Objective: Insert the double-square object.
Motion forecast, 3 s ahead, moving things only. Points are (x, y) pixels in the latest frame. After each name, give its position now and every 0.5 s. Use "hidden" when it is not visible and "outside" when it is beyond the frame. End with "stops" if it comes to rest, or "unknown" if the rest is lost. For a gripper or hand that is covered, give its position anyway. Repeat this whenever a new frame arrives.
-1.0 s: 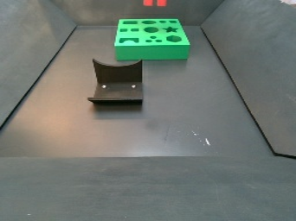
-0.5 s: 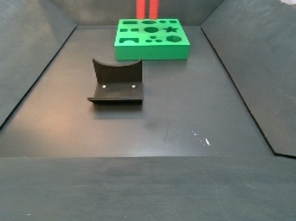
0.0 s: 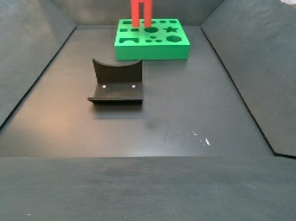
red double-square peg: (142, 11) (138, 11) (136, 11) (133, 12) (128, 13) (128, 13) (131, 13)

